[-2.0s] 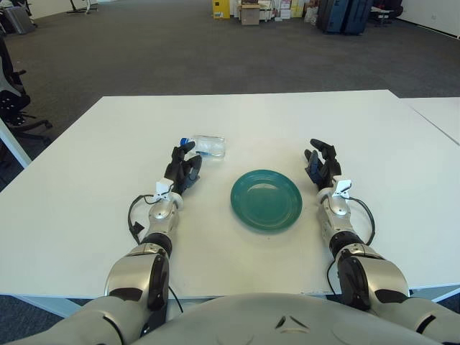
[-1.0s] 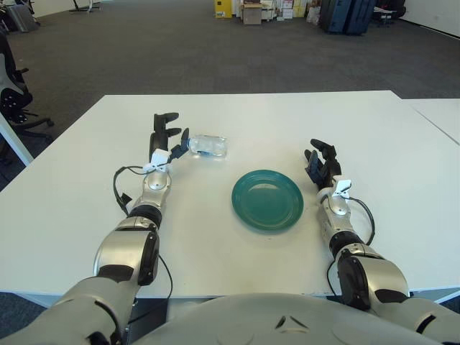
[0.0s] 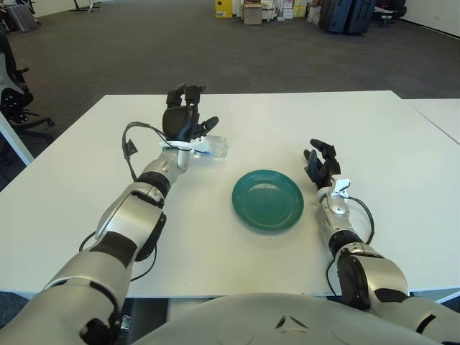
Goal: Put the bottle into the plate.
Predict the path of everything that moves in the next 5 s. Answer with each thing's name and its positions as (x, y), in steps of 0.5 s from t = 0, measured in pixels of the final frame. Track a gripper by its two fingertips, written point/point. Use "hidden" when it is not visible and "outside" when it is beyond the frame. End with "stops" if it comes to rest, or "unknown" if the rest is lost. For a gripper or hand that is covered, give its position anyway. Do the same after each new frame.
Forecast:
clear water bottle with blue cap: (205, 146) (205, 146) (205, 146) (205, 146) (205, 146) (205, 146) (201, 147) (197, 149) (195, 149) stops
left gripper: (218, 119)/(204, 88) (230, 136)/(223, 101) (230, 151)/(226, 119) (229, 152)/(222, 126) (230, 148)/(221, 124) (230, 144)/(219, 122) (225, 155)/(220, 130) (219, 168)/(223, 140) (214, 174)/(223, 146) (209, 174)/(223, 149) (205, 175)/(222, 152)
right gripper: (314, 150)/(311, 141) (311, 149)/(308, 140) (311, 150)/(307, 141) (312, 152)/(307, 141) (313, 153)/(307, 142) (315, 154)/(308, 142) (317, 154)/(308, 143) (320, 155)/(308, 143) stops

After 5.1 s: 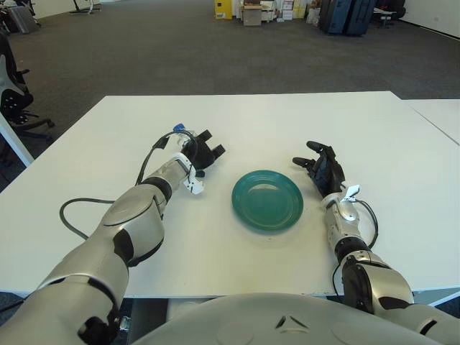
clear water bottle with blue cap: (193, 146) (197, 145) (214, 141) (224, 128) (224, 109) (232, 114) (243, 124) (253, 134) (257, 141) (256, 147) (256, 151)
left gripper: (204, 175)/(222, 152) (207, 174)/(227, 151) (221, 172)/(241, 148) (232, 159)/(248, 132) (238, 138)/(247, 110) (245, 141)/(254, 111) (254, 149)/(264, 118) (262, 156)/(272, 125) (266, 160)/(275, 133) (264, 165)/(273, 140) (265, 170)/(274, 146)

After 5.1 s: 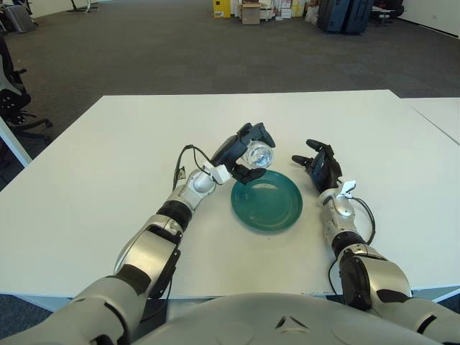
clear water bottle with blue cap: (257, 152) (258, 157) (259, 163) (263, 176) (267, 182) (267, 187) (266, 187) (267, 192) (267, 198) stops
left gripper: (265, 170)/(275, 147) (266, 176)/(276, 152) (266, 184)/(278, 160) (268, 198)/(283, 174) (272, 204)/(287, 181) (272, 209)/(287, 186) (273, 206)/(286, 183) (273, 211)/(295, 181) (267, 202)/(295, 167) (265, 199)/(294, 163) (254, 180)/(280, 145)

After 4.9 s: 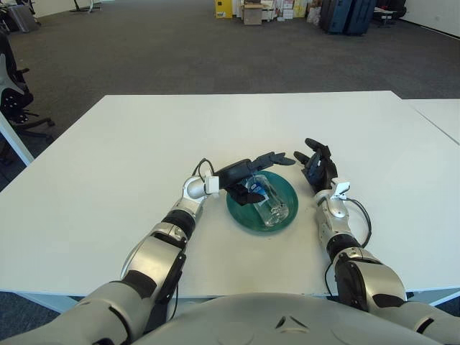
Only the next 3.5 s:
left gripper: (264, 198)/(295, 162) (210, 108)/(222, 76) (193, 124)/(206, 95) (198, 137)/(207, 111) (201, 150)/(205, 125) (202, 158)/(202, 134) (202, 161)/(201, 139) (201, 160)/(203, 141)

